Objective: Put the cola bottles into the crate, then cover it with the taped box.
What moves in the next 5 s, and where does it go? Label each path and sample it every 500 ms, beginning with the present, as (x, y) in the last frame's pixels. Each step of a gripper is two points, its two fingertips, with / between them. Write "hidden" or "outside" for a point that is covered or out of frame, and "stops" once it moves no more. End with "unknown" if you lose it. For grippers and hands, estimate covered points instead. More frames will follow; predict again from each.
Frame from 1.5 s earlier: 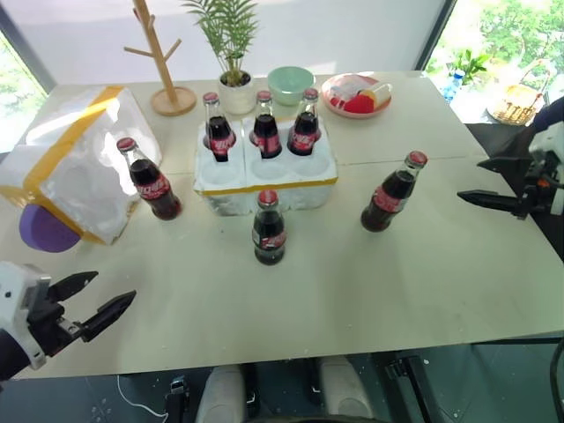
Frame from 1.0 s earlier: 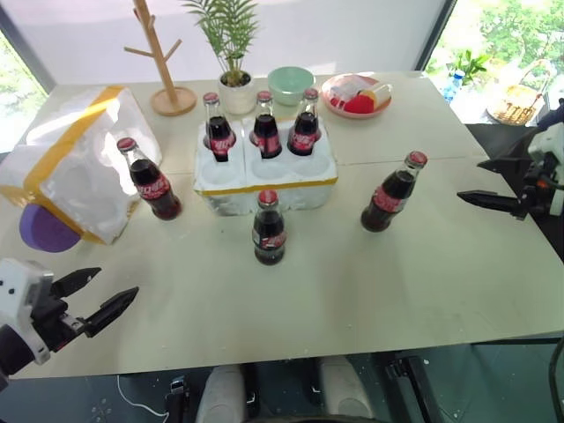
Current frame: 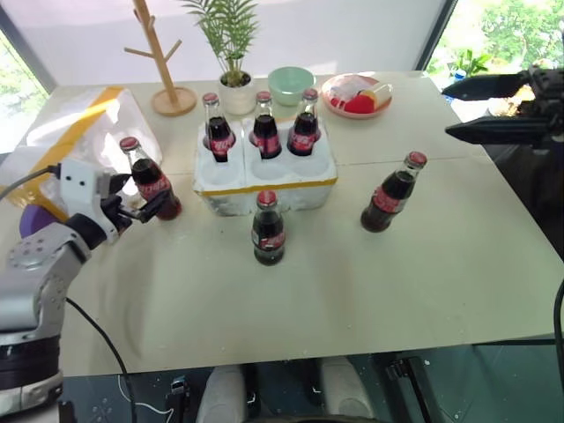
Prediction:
glass cola bottle: (152, 180) (164, 161) (175, 142) (242, 102) (280, 139) (279, 155) stops
glass cola bottle: (269, 229) (272, 229) (275, 228) (274, 227) (279, 226) (277, 227) (275, 227) (276, 227) (262, 204) (224, 148) (221, 142)
glass cola bottle: (391, 194) (396, 195) (402, 196) stops
white foam box with yellow tape: (80, 164) (84, 162) stops
left gripper: (132, 174)/(171, 189) (154, 156)/(189, 177) (176, 138)/(207, 164) (249, 105)/(272, 124) (287, 146)/(300, 168) (280, 124)/(293, 159) (270, 152)/(276, 194) (280, 202)/(285, 245) (272, 193)/(279, 228) (233, 141)/(249, 167) (231, 133)/(248, 157)
right gripper: (441, 92)/(444, 130) (437, 97)/(439, 134) (434, 102)/(433, 137) (438, 106)/(433, 140) (441, 124)/(432, 159) (439, 120)/(431, 158) (442, 120)/(435, 158) (442, 121)/(435, 158) (440, 121)/(432, 158) (434, 127)/(428, 164) (427, 132)/(421, 170)

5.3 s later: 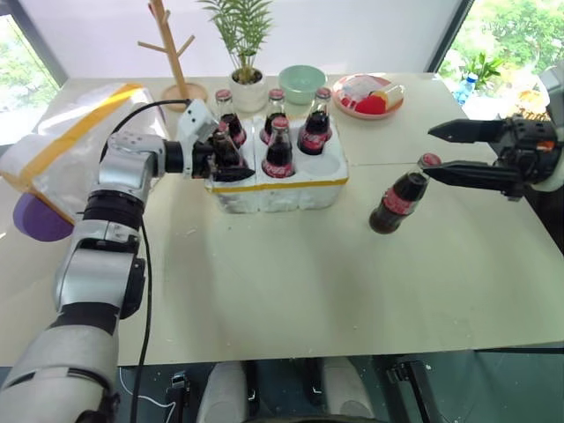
glass cola bottle: (402, 196) (401, 195) (399, 195) (399, 193) (366, 140) (330, 136) (320, 151) (314, 152) (311, 152) (315, 153) (320, 153)
white foam box with yellow tape: (88, 160) (88, 161) (87, 162) (87, 162) (87, 161) (86, 161) (84, 161) (81, 163) (80, 164) (86, 162) (110, 67)
left gripper: (241, 145)/(256, 172) (233, 150)/(243, 183) (225, 154)/(231, 193) (219, 160)/(222, 203) (214, 160)/(220, 201) (203, 158)/(212, 198) (197, 160)/(207, 200) outside (18, 210)/(46, 234) (29, 209)/(49, 228) (60, 113)/(70, 130)
right gripper: (427, 132)/(421, 170) (418, 153)/(404, 183) (409, 174)/(387, 197) (398, 189)/(372, 204) (356, 140)/(333, 157) (321, 132)/(301, 152) (332, 135)/(317, 161) (372, 115)/(367, 152) (381, 108)/(391, 162) (375, 110)/(390, 169) (391, 132)/(395, 179)

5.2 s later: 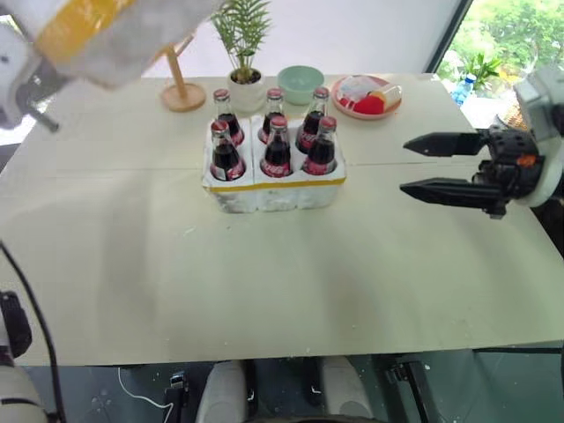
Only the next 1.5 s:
white foam box with yellow tape: (123, 4) (161, 36) (214, 82) (267, 127)
left gripper: (76, 50)/(83, 67) (102, 61)/(108, 83) (138, 92)/(142, 121) (174, 124)/(175, 160)

